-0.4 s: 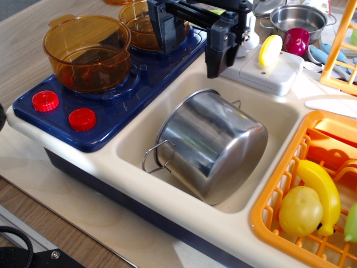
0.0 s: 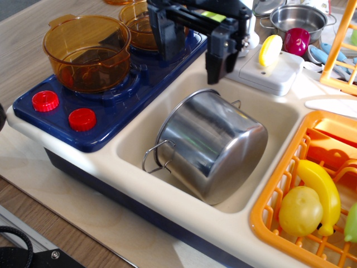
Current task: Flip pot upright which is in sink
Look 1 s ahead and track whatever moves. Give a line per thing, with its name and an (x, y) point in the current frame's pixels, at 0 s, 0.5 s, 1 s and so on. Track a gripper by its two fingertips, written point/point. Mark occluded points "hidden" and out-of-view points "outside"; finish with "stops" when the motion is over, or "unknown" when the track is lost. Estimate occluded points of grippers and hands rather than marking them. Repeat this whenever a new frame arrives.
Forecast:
black robot gripper: (172, 59)/(213, 84) (190, 81)/(234, 96) (192, 108)/(240, 121)

